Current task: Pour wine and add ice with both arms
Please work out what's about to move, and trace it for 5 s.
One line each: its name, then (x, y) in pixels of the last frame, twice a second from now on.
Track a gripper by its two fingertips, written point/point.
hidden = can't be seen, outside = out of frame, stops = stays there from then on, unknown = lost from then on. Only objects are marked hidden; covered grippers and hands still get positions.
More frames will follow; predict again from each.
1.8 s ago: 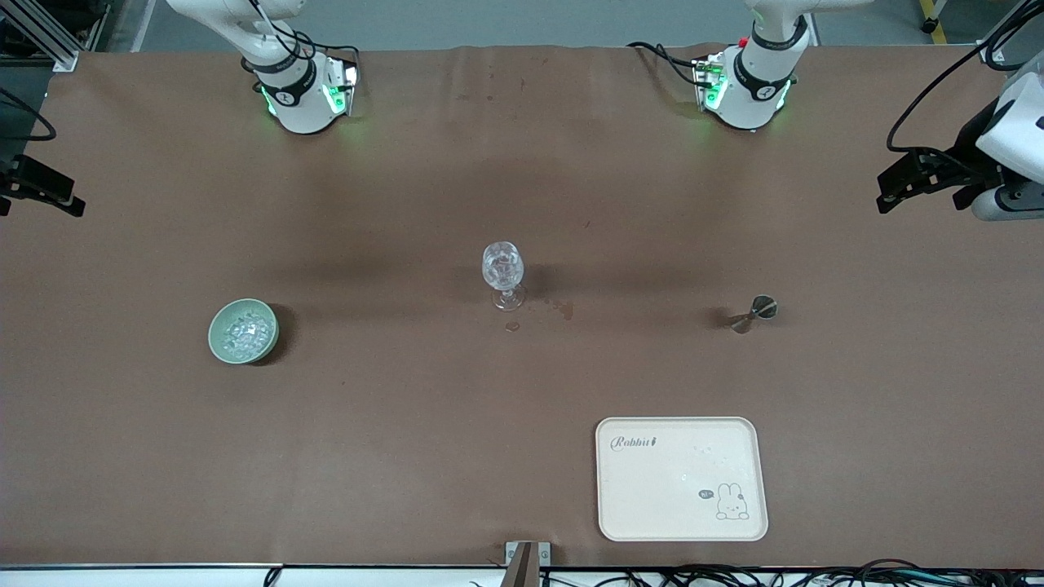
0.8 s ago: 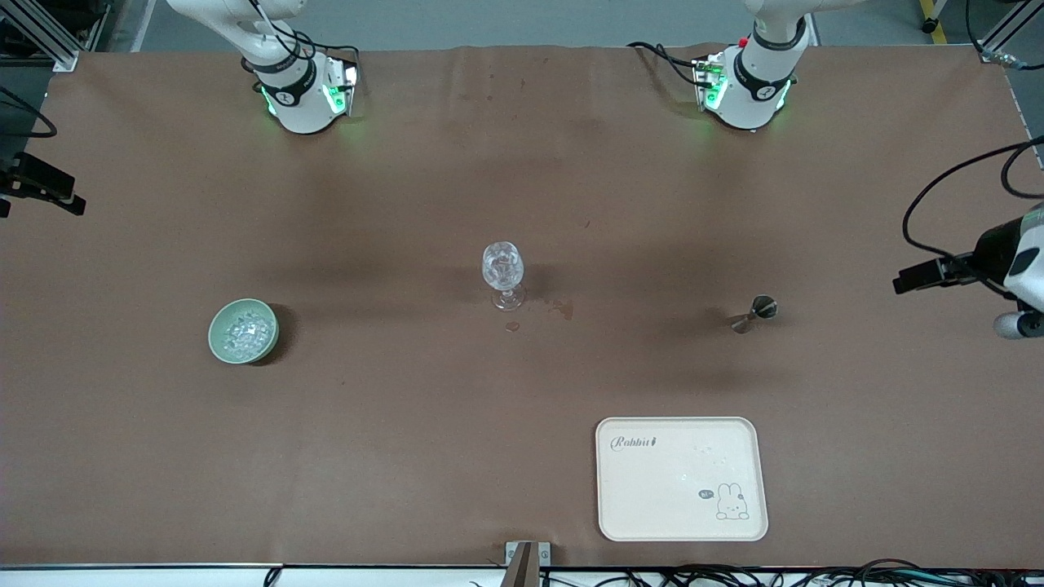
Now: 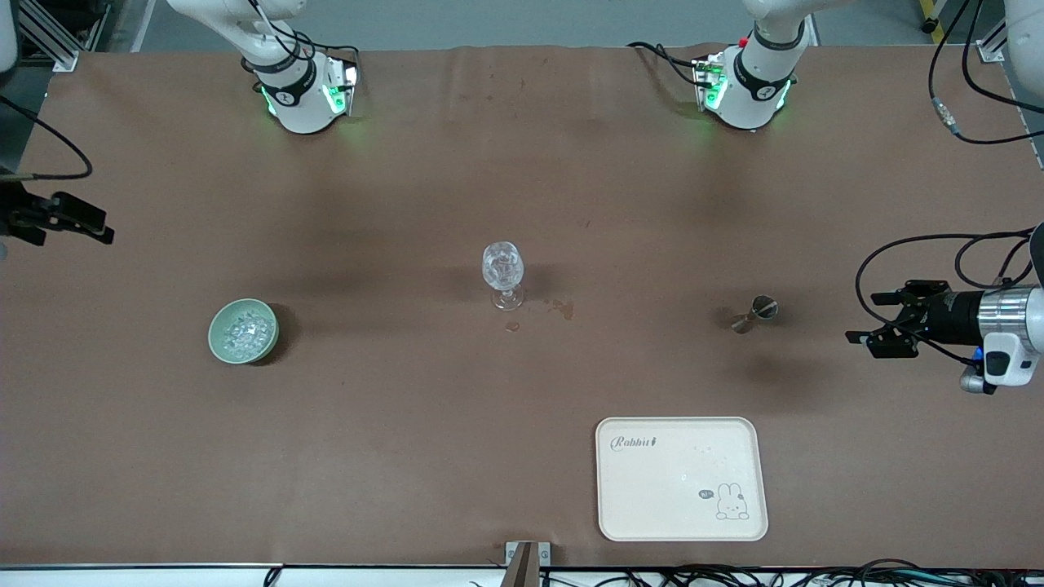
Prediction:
steel jigger: (754, 315) (754, 315) (754, 315) (754, 315) (754, 315) (754, 315) (754, 315) (751, 317) (725, 322) (671, 321) (609, 306)
clear ice cube: (250, 331) (250, 331) (250, 331) (250, 331) (250, 331) (250, 331) (250, 331) (247, 331) (219, 329) (139, 312) (81, 275)
robot's left gripper: (849, 335)/(872, 301) (818, 349)/(828, 307) (792, 347)/(796, 305) (770, 341)/(774, 300) (756, 337)/(760, 300) (749, 334)/(752, 303) (743, 330)/(746, 306) (741, 322)/(742, 313) (720, 327)/(721, 318) (667, 329)/(669, 318) (601, 319)/(603, 307)
robot's right gripper: (45, 238)/(108, 237) (94, 268)/(148, 268) (149, 303)/(195, 302) (197, 320)/(237, 317) (216, 328)/(248, 326) (223, 331)/(252, 329) (230, 330)/(257, 328) (239, 330)/(250, 329) (216, 328)/(228, 327) (131, 312)/(145, 311) (70, 269)/(87, 269)

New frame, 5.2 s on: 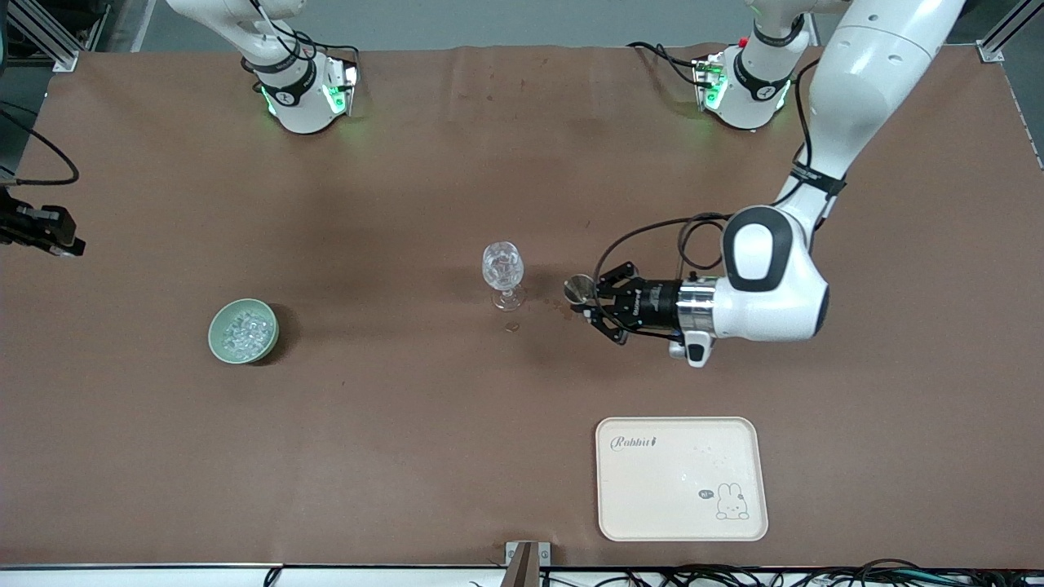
steel jigger: (579, 295) (557, 279) (535, 264) (529, 259) stops
clear ice cube: (70, 254) (80, 248) (90, 242) stops
robot's left gripper: (574, 307)/(576, 296) (550, 288)/(552, 277) (545, 273)/(547, 262) (539, 269)/(541, 258) (539, 267)/(540, 256) (534, 262)/(535, 251) (533, 268)/(534, 257) (537, 267)/(538, 256) (543, 262)/(545, 251) stops
robot's right gripper: (63, 249)/(80, 249) (84, 238)/(101, 239) (87, 237)/(104, 237) stops

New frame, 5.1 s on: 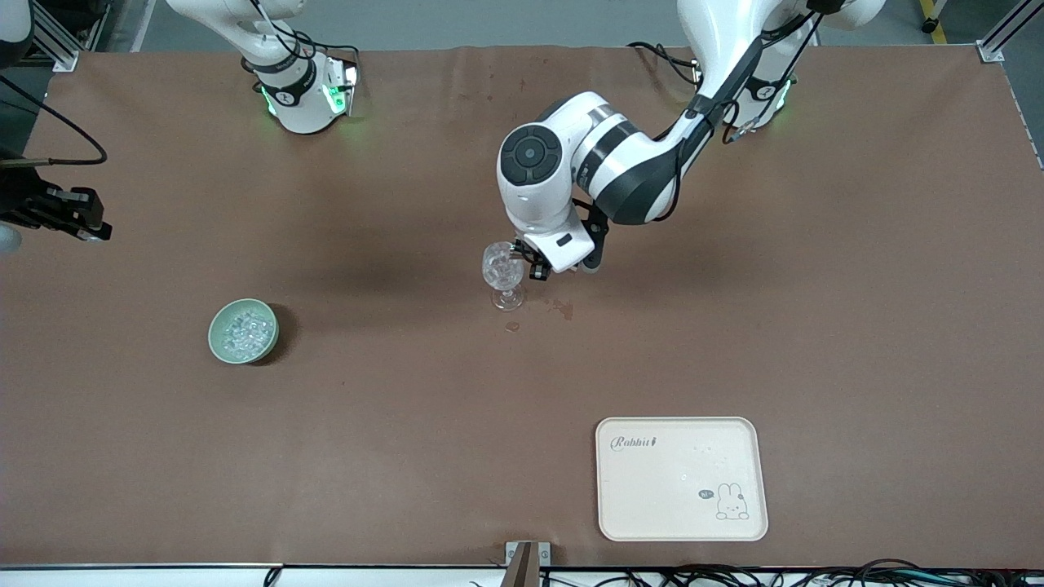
steel jigger: (528, 256) (534, 260) (537, 261) (546, 267) (599, 303) (652, 340) (723, 391) (748, 435) (731, 455) (730, 463) (720, 463)
clear ice cube: (96, 240) (96, 240) (96, 240) (106, 239) (166, 235) (226, 232) (348, 235) (458, 244) (503, 251) (507, 260) (504, 267)
robot's left gripper: (547, 263)/(548, 253) (548, 271)/(549, 260) (544, 269)/(546, 259) (537, 266)/(540, 257) (545, 275)/(547, 264) (639, 339)/(638, 327) (741, 401)/(739, 388) (741, 453)/(736, 441) (730, 467)/(724, 456) (725, 476)/(718, 466) (716, 475)/(710, 466)
robot's right gripper: (90, 234)/(107, 233) (90, 233)/(107, 233) (90, 233)/(107, 233) (90, 233)/(107, 232) (93, 233)/(110, 232) (178, 232)/(195, 231) (353, 238)/(368, 236) (443, 246)/(457, 245) (483, 248)/(496, 246) (491, 254)/(506, 253) (478, 259)/(522, 256)

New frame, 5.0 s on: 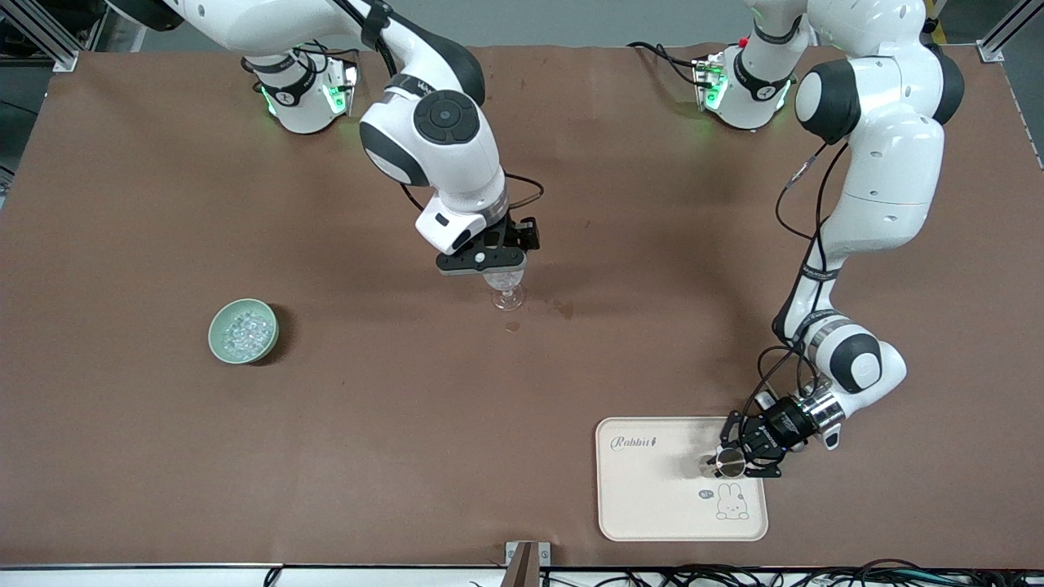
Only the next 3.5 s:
robot's left gripper: (716, 475)/(710, 466) (716, 478)/(704, 460) (741, 484)/(719, 437) (784, 464)/(782, 417) (822, 430)/(850, 391) (894, 352)/(952, 329) (921, 238)/(988, 224) (873, 196)/(940, 186)
robot's right gripper: (477, 259)/(522, 256) (396, 266)/(453, 270) (192, 269)/(257, 279) (58, 240)/(123, 256) (11, 215)/(76, 225) outside/(43, 206) outside/(57, 197) (15, 201)/(81, 209)

